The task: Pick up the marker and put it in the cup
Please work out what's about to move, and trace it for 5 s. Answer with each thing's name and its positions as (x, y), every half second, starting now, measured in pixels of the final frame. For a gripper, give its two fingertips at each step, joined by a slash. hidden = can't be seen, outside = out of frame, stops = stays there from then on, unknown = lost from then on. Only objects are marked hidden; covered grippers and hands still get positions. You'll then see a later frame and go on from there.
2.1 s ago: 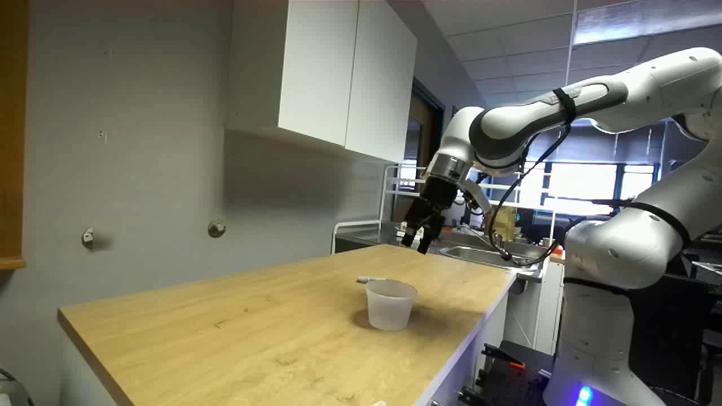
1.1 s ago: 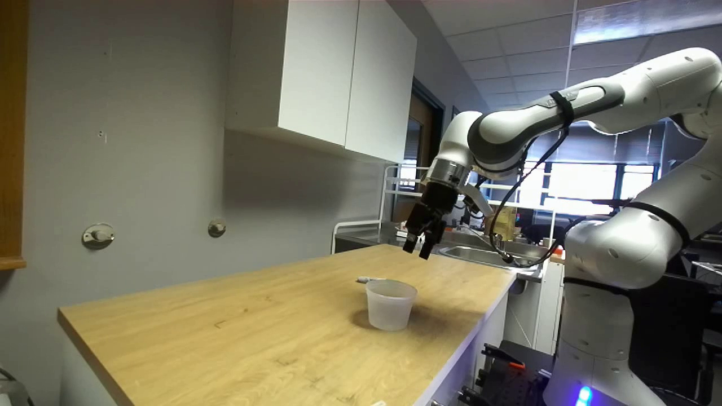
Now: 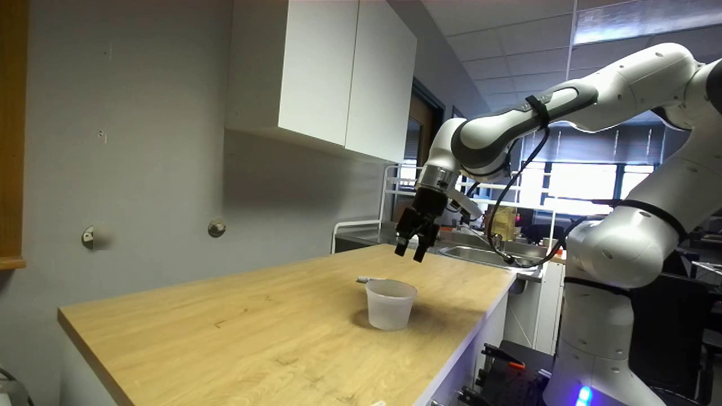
green-capped marker: (377, 281) (377, 281) (377, 281) (377, 281) (377, 281) (378, 281) (381, 280) (368, 272) (371, 263) (374, 253) (384, 249)
gripper: (417, 260)/(400, 255) (406, 256)/(387, 251) (399, 258)/(382, 256) (397, 267)/(384, 269) (394, 274)/(383, 277) (389, 280)/(380, 283) (386, 281)/(383, 282) (369, 273)/(365, 274) (359, 256)/(354, 255) (369, 248)/(363, 246) (385, 248)/(379, 246)

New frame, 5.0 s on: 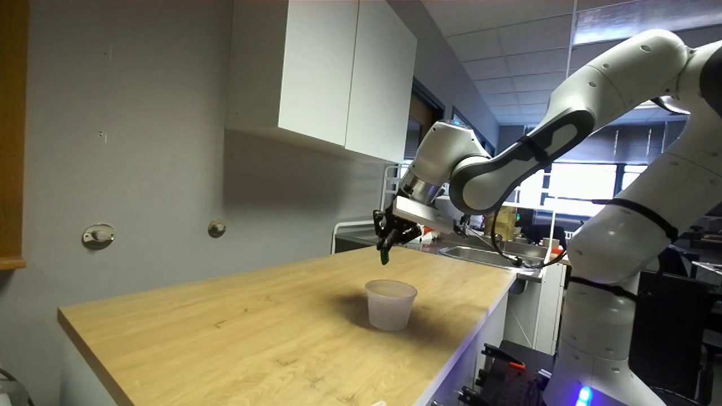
green-capped marker: (384, 249) (396, 258) (406, 271) (415, 282) (423, 294) (429, 301) stops
gripper: (385, 248)/(379, 246) (397, 256)/(390, 255) (407, 267)/(400, 267) (418, 266)/(393, 266) (420, 260)/(388, 260) (417, 259)/(387, 256) (431, 268)/(403, 268) (442, 279)/(414, 281) (446, 290)/(417, 293) (440, 297)/(418, 300) (427, 298)/(422, 298)

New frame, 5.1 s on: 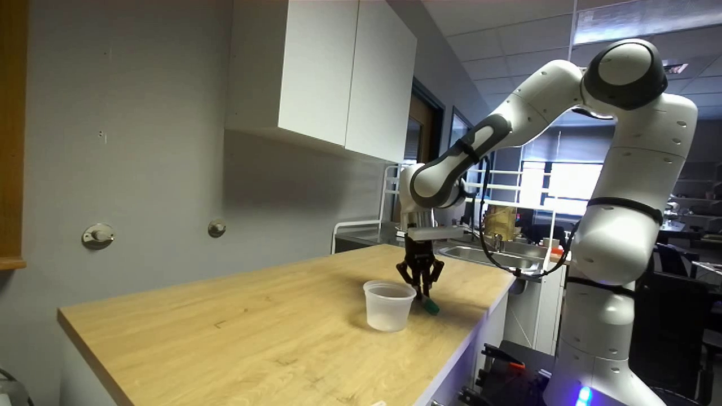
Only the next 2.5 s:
green-capped marker: (426, 301) (407, 284) (395, 259) (389, 259) (387, 272) (386, 293)
gripper: (426, 297)/(421, 298) (405, 278)/(399, 278) (395, 251)/(389, 250) (389, 249)/(383, 249) (385, 256)/(379, 255) (387, 270)/(378, 271)

